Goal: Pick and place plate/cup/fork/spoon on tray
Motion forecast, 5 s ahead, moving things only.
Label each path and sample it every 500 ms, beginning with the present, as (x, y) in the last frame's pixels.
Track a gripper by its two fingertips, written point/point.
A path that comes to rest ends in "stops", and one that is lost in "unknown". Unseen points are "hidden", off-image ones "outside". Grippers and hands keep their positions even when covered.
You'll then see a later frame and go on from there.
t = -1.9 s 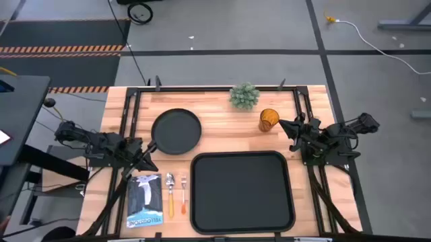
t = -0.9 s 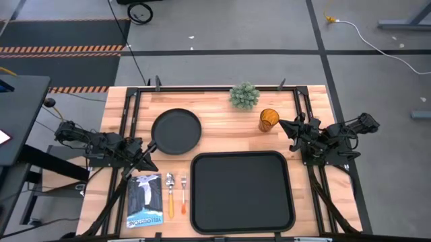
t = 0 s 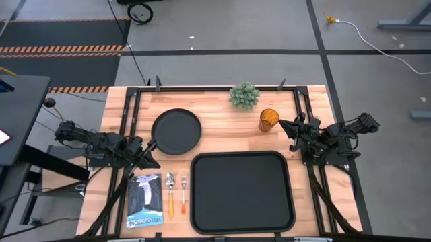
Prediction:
robot's left gripper: (160, 166)/(160, 166) (160, 166)/(160, 166) (158, 163)/(158, 163) (157, 162)/(157, 163) (159, 159)/(159, 159) (157, 153)/(157, 154) (155, 152)/(155, 152) (158, 144)/(158, 145) (159, 130)/(159, 131) stops
robot's right gripper: (279, 120)/(279, 120) (279, 120)/(279, 120) (279, 120)/(279, 120) (279, 120)/(279, 120) (280, 119)/(280, 119) (275, 127)/(275, 127) (279, 114)/(279, 114) (272, 116)/(272, 116) (266, 116)/(268, 114) (267, 111)/(269, 109) (269, 111)/(271, 108)

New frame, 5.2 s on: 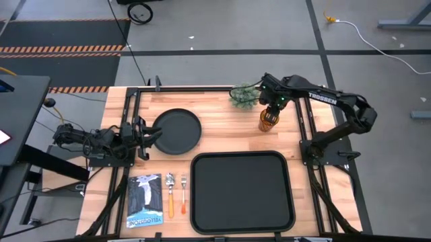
amber cup: (269, 120) (269, 120) (267, 122) (267, 124) (268, 130) (270, 137) (271, 146) (273, 156) (274, 165) (277, 163) (279, 162)
robot's right gripper: (269, 113)/(271, 110) (269, 115)/(270, 112) (269, 114)/(269, 114) (268, 116)/(268, 116) (269, 122)/(269, 122) (271, 129)/(271, 129) (271, 139)/(271, 139) (271, 150)/(271, 150) (277, 156)/(277, 156) (282, 155)/(282, 155) (282, 155)/(282, 154)

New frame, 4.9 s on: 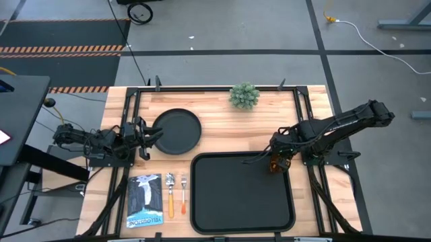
robot's left gripper: (162, 128)/(163, 132) (162, 128)/(163, 132) (162, 126)/(163, 130) (161, 120)/(162, 123) (164, 118)/(165, 119) (167, 119)/(169, 119) (166, 117)/(170, 118) (169, 114)/(173, 115) (166, 110)/(170, 111) (161, 111)/(165, 113) (160, 115)/(164, 117)
robot's right gripper: (282, 155)/(282, 155) (280, 155)/(282, 152) (278, 153)/(281, 147) (249, 134)/(251, 128) (234, 134)/(236, 128) (226, 137)/(227, 131) (222, 140)/(222, 134) stops

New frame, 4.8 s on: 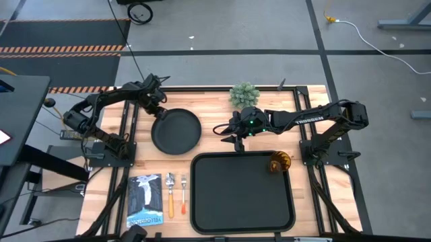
round black plate: (176, 131) (177, 133) (179, 134) (183, 134) (192, 139) (203, 152) (219, 168) (238, 188) (249, 195) (250, 196) (251, 198)
robot's left gripper: (160, 114)/(164, 116) (160, 118)/(162, 120) (161, 121)/(161, 121) (167, 121)/(167, 121) (175, 122)/(175, 123) (185, 129)/(185, 129) (203, 149)/(203, 149) (220, 165)/(220, 166) (229, 174)/(229, 174) (229, 177)/(229, 178) (228, 179)/(231, 181)
robot's right gripper: (221, 140)/(221, 135) (221, 140)/(221, 135) (221, 140)/(221, 134) (222, 140)/(222, 134) (228, 132)/(228, 126) (232, 128)/(233, 121) (242, 135)/(243, 129) (256, 144)/(255, 138) (261, 157)/(259, 150) (264, 162)/(261, 156) (264, 164)/(262, 157)

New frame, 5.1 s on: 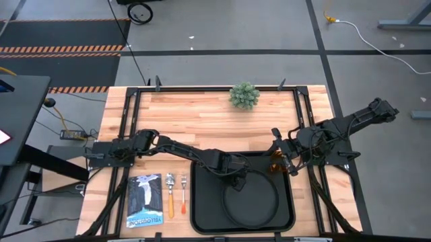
fork with orange handle: (184, 195) (184, 195) (184, 195) (184, 195) (184, 195) (184, 195) (184, 195) (183, 194) (182, 194) (181, 191) (200, 192)
robot's left gripper: (229, 179)/(233, 182) (221, 180)/(225, 184) (205, 192)/(208, 194) (184, 194)/(190, 196) (175, 187)/(179, 188) (183, 191)/(187, 192) (182, 191)/(187, 192) (184, 192)/(186, 192) (183, 191)/(184, 191) (181, 188)/(182, 188) (202, 188)/(203, 188)

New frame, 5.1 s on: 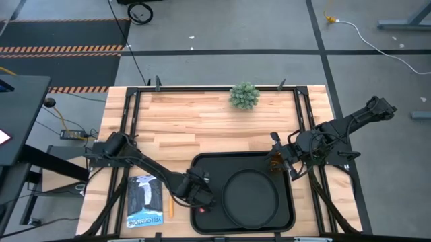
fork with orange handle: (204, 192) (211, 192) (213, 194) stops
robot's left gripper: (206, 189)/(206, 189) (215, 190)/(215, 191) (216, 192)/(217, 192) (216, 194)/(217, 194) (216, 194)/(218, 194) (213, 193)/(217, 193) (200, 191)/(204, 192) (180, 192)/(183, 193) (169, 194)/(171, 194) (167, 191)/(168, 191) (165, 195)/(173, 194)

